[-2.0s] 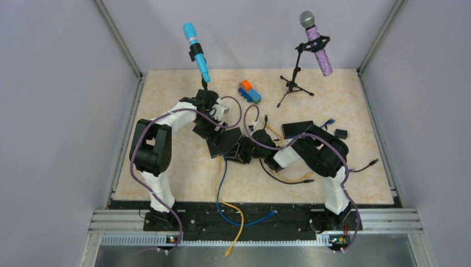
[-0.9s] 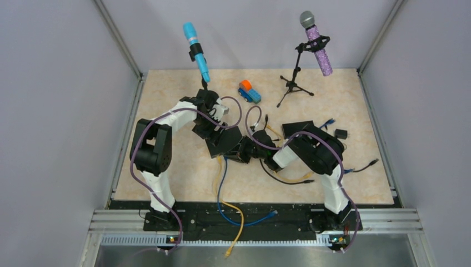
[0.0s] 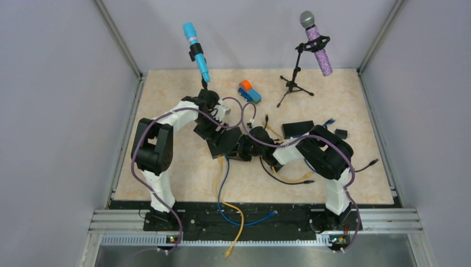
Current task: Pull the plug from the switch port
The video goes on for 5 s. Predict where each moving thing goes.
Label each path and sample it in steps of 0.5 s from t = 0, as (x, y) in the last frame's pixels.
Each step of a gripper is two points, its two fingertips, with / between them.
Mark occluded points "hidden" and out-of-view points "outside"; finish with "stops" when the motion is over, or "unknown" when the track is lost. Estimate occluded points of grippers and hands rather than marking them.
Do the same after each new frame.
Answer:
blue ethernet cable: (222, 212) (220, 212) (219, 212) (219, 212) (219, 212) (219, 212) (219, 213) (218, 213) (219, 213) (235, 199) (246, 182)
long yellow ethernet cable: (228, 204) (229, 205) (230, 206) (230, 206) (230, 206) (230, 206) (230, 206) (230, 206) (230, 206) (235, 205) (241, 204)
robot's left gripper: (206, 140)/(218, 147) (206, 140)/(218, 147) (208, 142)/(220, 149) (209, 141)/(222, 152) (211, 141)/(222, 153) (218, 139)/(228, 153) (218, 142)/(228, 157) (217, 141)/(227, 156) (216, 141)/(227, 156) (215, 133)/(230, 145) (190, 119)/(210, 124)
robot's right gripper: (227, 157)/(227, 157) (226, 157)/(227, 157) (228, 160)/(228, 161) (228, 160)/(229, 160) (228, 160)/(229, 160) (228, 160)/(229, 161) (229, 160)/(229, 160) (229, 160)/(230, 161) (236, 168)/(237, 168) (252, 141)/(253, 141) (271, 120)/(272, 120)

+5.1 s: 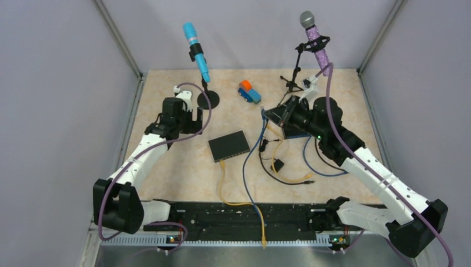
blue ethernet cable: (245, 179) (253, 148) (262, 164) (268, 179) stops
robot's left gripper: (181, 123)/(201, 125) (177, 122)/(197, 123) (181, 123)/(201, 124) (190, 127)/(208, 130) (197, 134)/(213, 135) (201, 139)/(217, 143) (202, 144)/(217, 149) (206, 146)/(219, 152) (207, 148)/(219, 153) stops
robot's right gripper: (264, 112)/(265, 112) (283, 86)/(284, 86) (264, 106)/(264, 106) (256, 113)/(263, 114) (231, 146)/(237, 146) (224, 162)/(229, 164) (221, 163)/(225, 165) (219, 161)/(222, 163) (220, 161)/(220, 161) (214, 165)/(218, 167) (218, 166)/(218, 166)

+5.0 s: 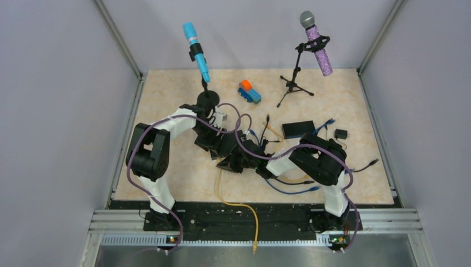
black network switch: (227, 145) (230, 149) (231, 151) (231, 152) (231, 152) (231, 152) (231, 152) (232, 151) stops
long yellow ethernet cable: (237, 204) (241, 207) (247, 208) (249, 209) stops
robot's left gripper: (208, 151)/(219, 155) (209, 155)/(220, 158) (207, 152)/(220, 156) (217, 146)/(229, 159) (219, 146)/(230, 160) (220, 146)/(230, 160) (218, 145)/(229, 160) (219, 143)/(230, 159) (223, 148)/(232, 164) (221, 144)/(231, 159) (223, 143)/(233, 158)
robot's right gripper: (218, 166)/(219, 167) (221, 170)/(221, 171) (226, 174)/(226, 174) (227, 174)/(227, 174) (227, 174)/(227, 174) (227, 174)/(228, 174) (227, 174)/(227, 174) (228, 172)/(228, 172) (228, 171)/(229, 171) (229, 171)/(229, 171) (232, 169)/(232, 170)

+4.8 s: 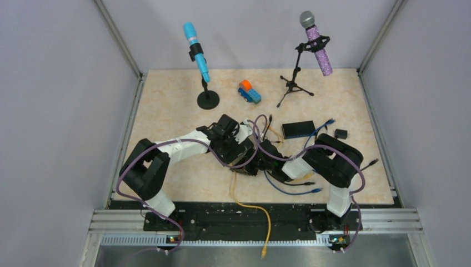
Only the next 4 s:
long yellow ethernet cable: (251, 207) (252, 207) (251, 206) (250, 205) (250, 205) (250, 205) (258, 198) (274, 178) (290, 158)
black ethernet cable: (268, 168) (268, 168) (270, 171) (272, 173) (272, 174) (272, 174) stops
robot's left gripper: (222, 143)/(232, 158) (224, 143)/(232, 157) (224, 142)/(232, 156) (223, 141)/(232, 155) (223, 142)/(232, 154) (223, 141)/(232, 153) (224, 141)/(233, 153) (216, 136)/(230, 149) (195, 117)/(215, 122)
robot's right gripper: (231, 170)/(232, 170) (227, 164)/(231, 167) (230, 159)/(232, 162) (227, 158)/(229, 162) (226, 157)/(227, 159) (227, 158)/(228, 159) (233, 166)/(234, 167) (246, 141)/(247, 141) (269, 117)/(270, 117)

